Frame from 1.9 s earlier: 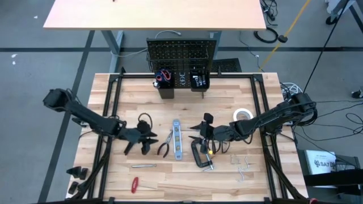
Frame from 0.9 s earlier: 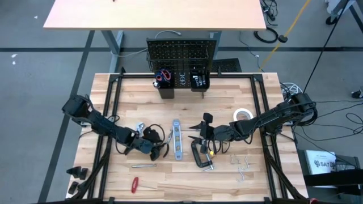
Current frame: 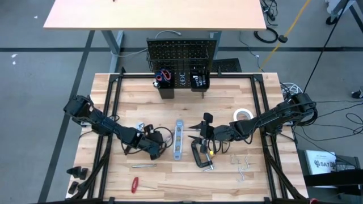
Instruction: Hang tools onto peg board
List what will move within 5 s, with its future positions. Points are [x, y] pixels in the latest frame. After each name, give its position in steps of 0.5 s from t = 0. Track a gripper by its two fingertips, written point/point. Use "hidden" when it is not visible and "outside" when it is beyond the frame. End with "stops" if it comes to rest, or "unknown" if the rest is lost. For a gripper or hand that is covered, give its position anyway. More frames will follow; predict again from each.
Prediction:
needle-nose pliers: [166, 144] [164, 143] [162, 133] [166, 138] [170, 141] [171, 142] [172, 135] [174, 129] [176, 122] [175, 121] [175, 120]
robot's left gripper: [159, 139]/[160, 143] [160, 140]/[160, 141] [160, 133]/[160, 133] [162, 137]/[162, 137] [169, 143]/[169, 143] [170, 143]/[170, 143] [169, 143]/[169, 144] [165, 133]/[165, 138] [165, 122]/[164, 128] [170, 119]/[169, 125] [176, 118]/[175, 125]
robot's right gripper: [188, 135]/[189, 128] [187, 135]/[189, 128] [187, 142]/[188, 135] [189, 145]/[188, 137] [187, 139]/[186, 132] [176, 139]/[174, 133] [175, 139]/[174, 138] [182, 134]/[182, 133] [178, 125]/[178, 124] stops

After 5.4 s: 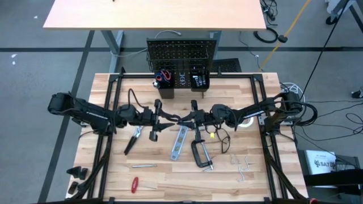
needle-nose pliers: [175, 118] [174, 118] [173, 117] [167, 104] [159, 85] [153, 79] [149, 72] [156, 74] [161, 78] [161, 80] [162, 82]
robot's left gripper: [175, 117]/[175, 124] [176, 119]/[176, 120] [176, 119]/[176, 119] [167, 104]/[167, 105] [160, 84]/[160, 85] [153, 79]/[154, 80] [144, 69]/[144, 69] [156, 71]/[156, 71] [162, 75]/[162, 76] [161, 72]/[161, 75] [149, 77]/[150, 80]
robot's right gripper: [177, 122]/[177, 121] [177, 122]/[177, 121] [177, 122]/[177, 119] [182, 119]/[182, 110] [182, 120]/[183, 111] [183, 121]/[183, 113] stops

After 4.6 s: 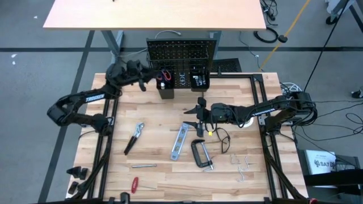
robot's left gripper: [157, 69]/[158, 72] [147, 82]/[149, 85] [146, 101]/[147, 105] [150, 116]/[151, 120] [145, 126]/[147, 129] [139, 131]/[142, 134] [136, 128]/[139, 131] [136, 128]/[139, 132] [132, 130]/[138, 136] [134, 134]/[140, 139] [135, 134]/[139, 138]

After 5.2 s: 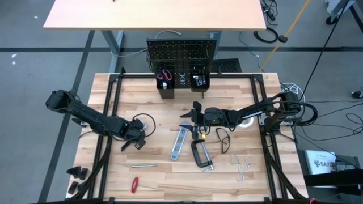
groove-joint pliers with black handles: [134, 137] [145, 133] [156, 128] [166, 126] [175, 125] [179, 124] [180, 122] [183, 118] [184, 110] [179, 110] [177, 110]
robot's left gripper: [137, 135]/[138, 136] [146, 130]/[146, 130] [158, 127]/[158, 127] [165, 126]/[165, 126] [174, 126]/[174, 126] [179, 123]/[179, 123] [179, 124]/[179, 125] [174, 114]/[174, 121] [165, 103]/[166, 109] [172, 102]/[172, 108] [173, 105]/[173, 111]
robot's right gripper: [179, 125]/[180, 117] [181, 127]/[181, 119] [181, 129]/[181, 121] [181, 126]/[180, 118] [178, 128]/[177, 117] [178, 126]/[177, 117] [177, 121]/[177, 119] [177, 118]/[177, 115] [177, 105]/[178, 103] [172, 106]/[172, 103] [171, 105]/[171, 103]

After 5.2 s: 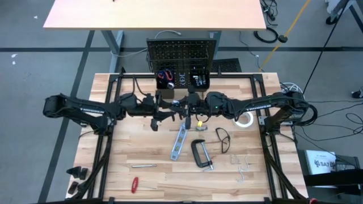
groove-joint pliers with black handles: [176, 110] [176, 110] [176, 110] [175, 108] [164, 87] [161, 83] [160, 84] [160, 84] [161, 81] stops
robot's left gripper: [177, 106]/[176, 112] [182, 106]/[182, 112] [181, 109]/[181, 109] [180, 106]/[180, 106] [170, 85]/[170, 85] [161, 76]/[161, 76] [163, 82]/[163, 82] [165, 81]/[165, 81] [165, 78]/[165, 79] [163, 73]/[165, 77] [164, 77]/[166, 81]
robot's right gripper: [169, 106]/[169, 104] [169, 106]/[169, 104] [169, 107]/[169, 104] [174, 107]/[175, 95] [191, 112]/[193, 101] [199, 112]/[202, 103] [199, 112]/[202, 102] stops

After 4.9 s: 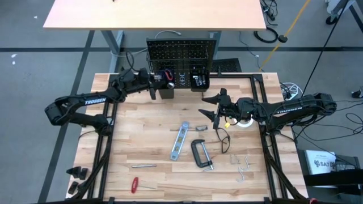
robot's left gripper: [164, 78]/[166, 81] [159, 74]/[161, 78] [159, 76]/[160, 77] [157, 74]/[157, 74] [161, 79]/[161, 79] [158, 76]/[158, 76] [158, 78]/[158, 78] stops
robot's right gripper: [199, 109]/[202, 100] [199, 109]/[202, 100] [199, 109]/[202, 100] [199, 110]/[201, 100] [199, 110]/[201, 100] [199, 110]/[201, 100] [199, 110]/[201, 100] [198, 112]/[200, 102] [176, 107]/[176, 107] [170, 104]/[172, 101] [172, 93]/[172, 93]

